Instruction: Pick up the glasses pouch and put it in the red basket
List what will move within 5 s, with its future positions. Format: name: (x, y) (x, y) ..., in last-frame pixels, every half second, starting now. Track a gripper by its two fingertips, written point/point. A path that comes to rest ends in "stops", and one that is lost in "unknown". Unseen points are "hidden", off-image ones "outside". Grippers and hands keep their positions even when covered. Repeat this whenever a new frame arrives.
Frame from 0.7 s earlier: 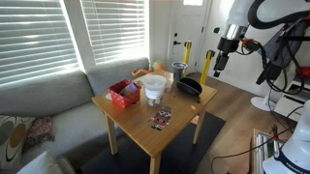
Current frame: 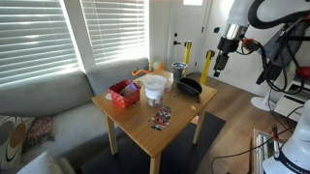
black glasses pouch: (189, 87) (189, 87) (189, 87) (189, 87) (189, 87) (189, 87) (190, 86) (195, 76) (201, 69) (188, 57) (169, 43)
gripper: (215, 70)/(215, 76) (216, 70)/(215, 76) (214, 74)/(207, 78) (204, 81)/(196, 85) (200, 82)/(194, 86) (198, 84)/(196, 85) (198, 84)/(196, 85) (203, 75)/(202, 76) (210, 65)/(209, 66) (195, 55)/(194, 56) (172, 41)/(171, 41)

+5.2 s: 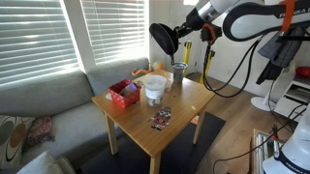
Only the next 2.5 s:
black glasses pouch: (164, 39) (149, 49) (123, 56) (122, 54) (116, 63) (111, 73)
gripper: (172, 41)/(171, 41) (159, 51)/(158, 51) (133, 57)/(132, 58) (132, 56)/(130, 56) (120, 69)/(118, 70) (121, 73)/(120, 73)

